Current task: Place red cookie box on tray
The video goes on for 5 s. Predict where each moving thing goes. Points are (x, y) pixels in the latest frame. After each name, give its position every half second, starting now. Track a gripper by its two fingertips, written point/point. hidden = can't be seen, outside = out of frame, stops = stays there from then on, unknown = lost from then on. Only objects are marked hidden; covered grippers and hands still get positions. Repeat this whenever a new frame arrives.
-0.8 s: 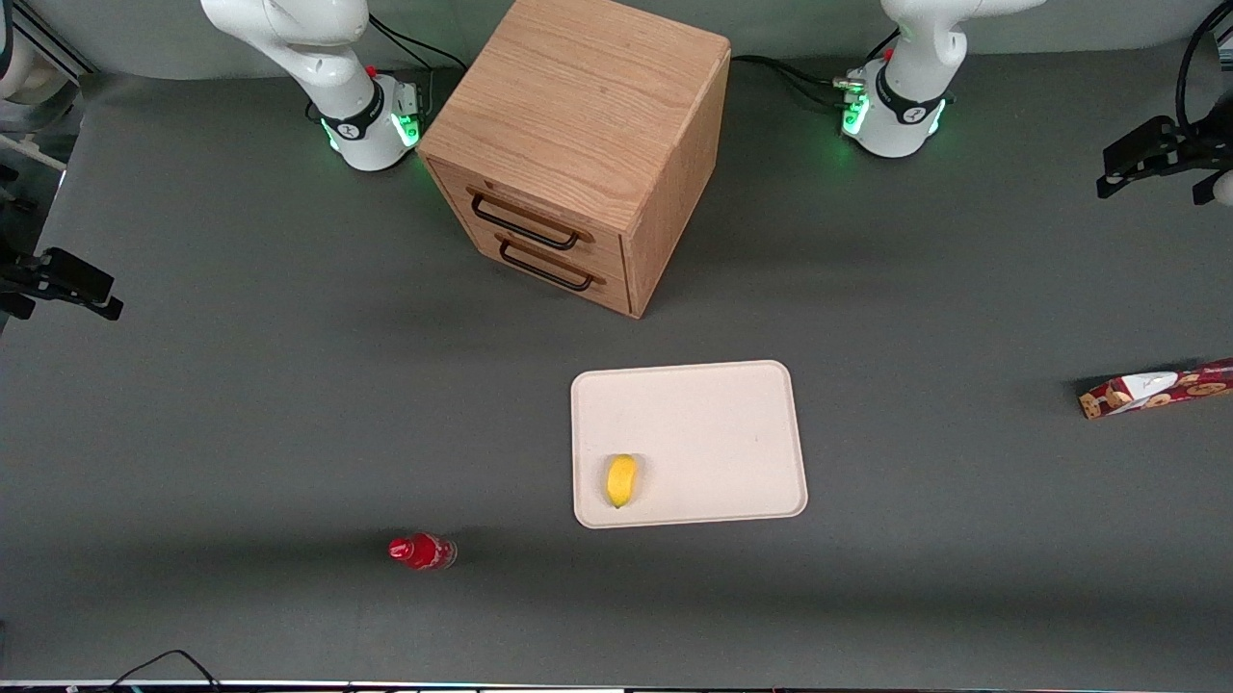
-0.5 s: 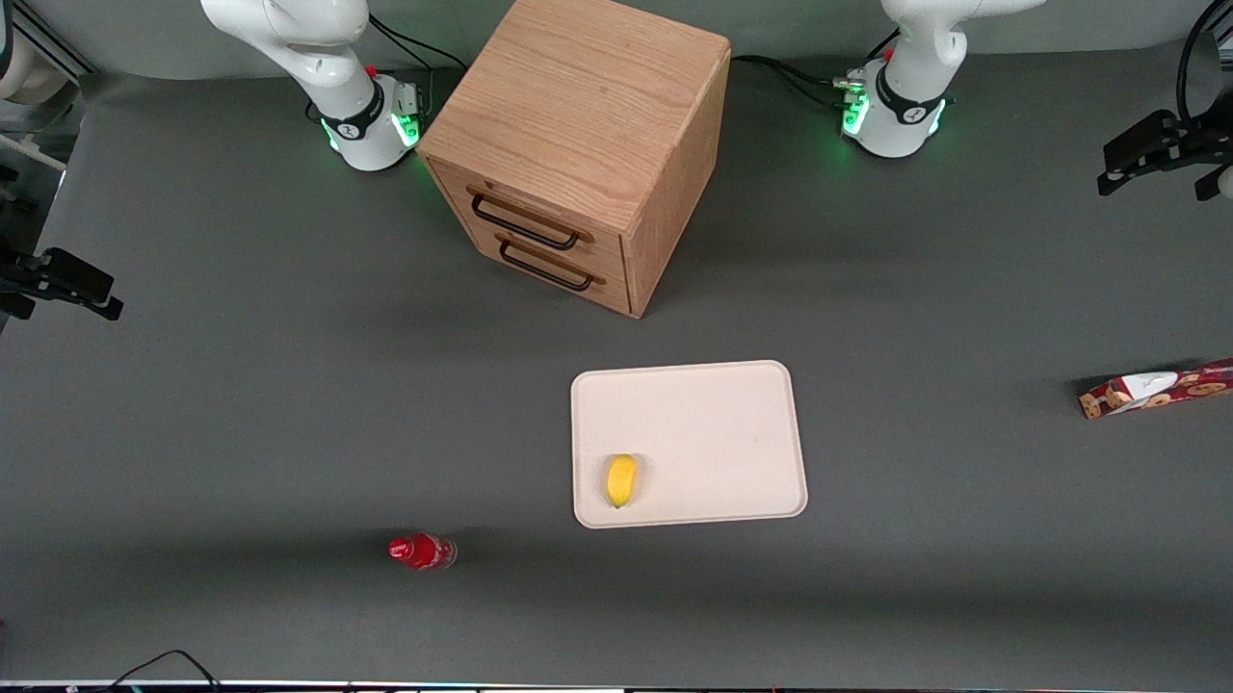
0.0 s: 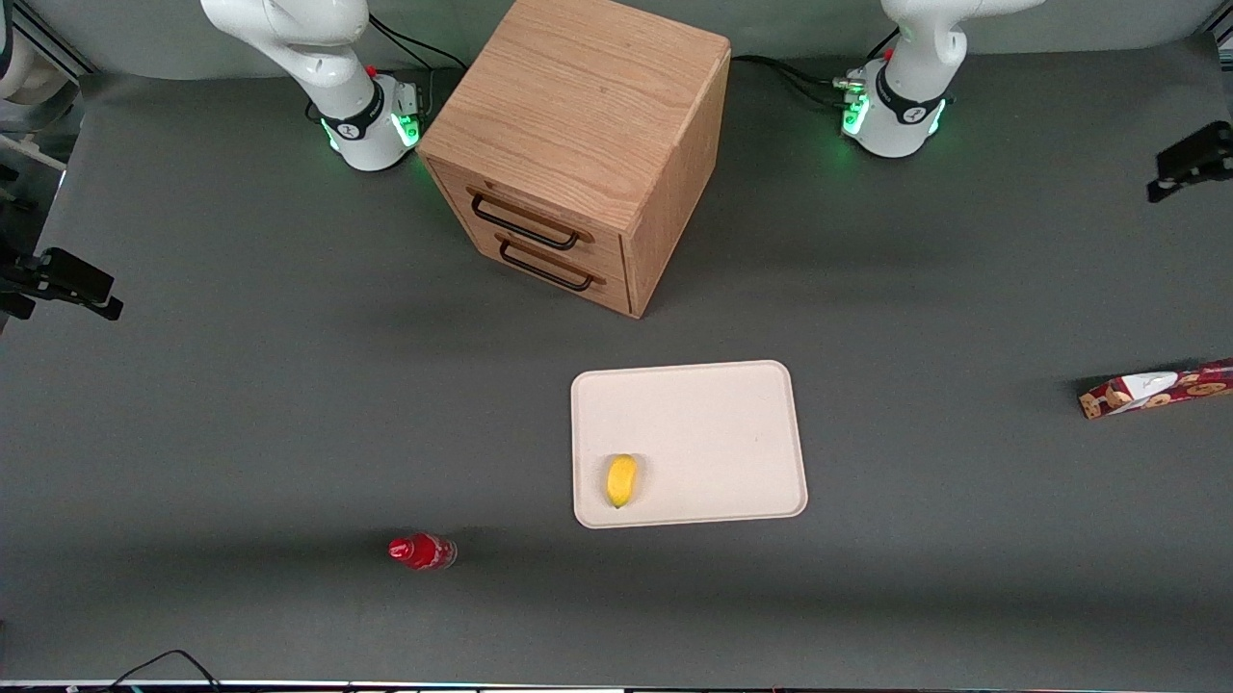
red cookie box: (1162, 389) (1162, 389) (1162, 389) (1162, 389) (1162, 389) (1165, 387) (1189, 377) (1180, 360) (1031, 339) (863, 377) (799, 415)
gripper: (1153, 197)/outside (1216, 263)/outside (1191, 324)/outside (1173, 349)/(1208, 398) (1159, 359)/(1187, 396) (1166, 384)/(1168, 386) (1213, 388)/(1215, 390) (1193, 360)/(1197, 361) (1021, 338)/(1024, 338) (851, 389)/(854, 389) (795, 428)/(798, 428)

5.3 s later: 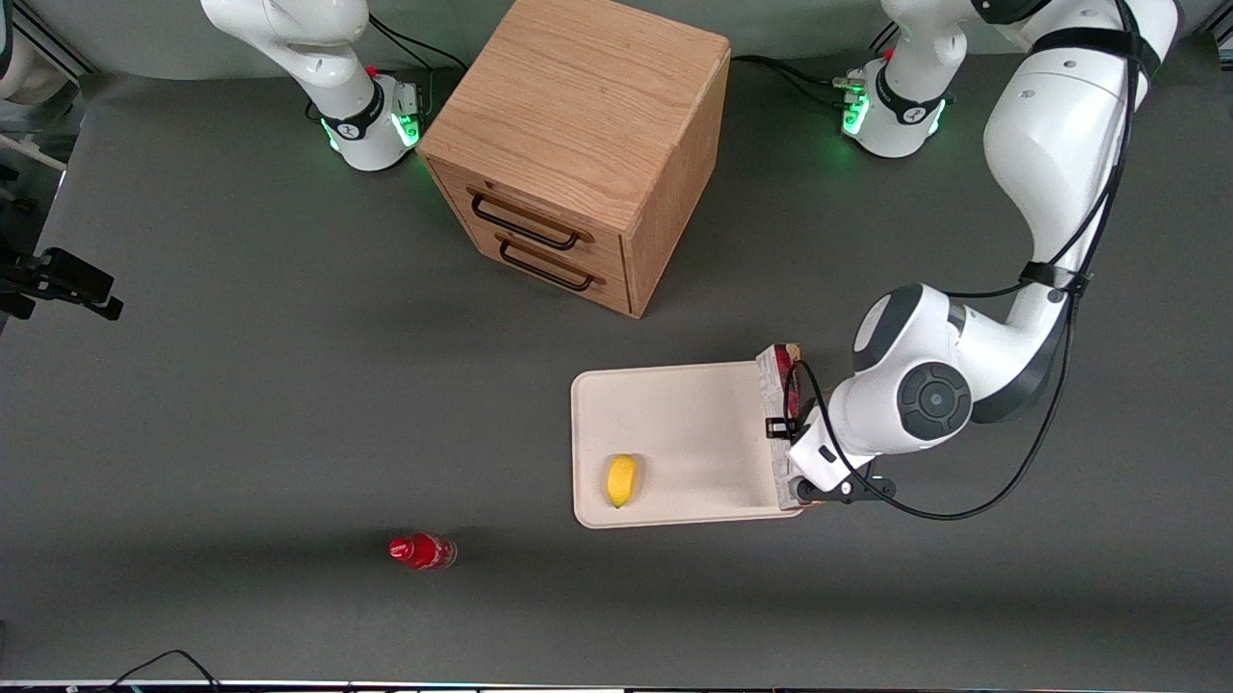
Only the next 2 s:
gripper: (787, 434)/(790, 434) (781, 441)/(784, 441) (768, 444)/(803, 443) (810, 436)/(872, 431) (955, 336)/(1034, 338)

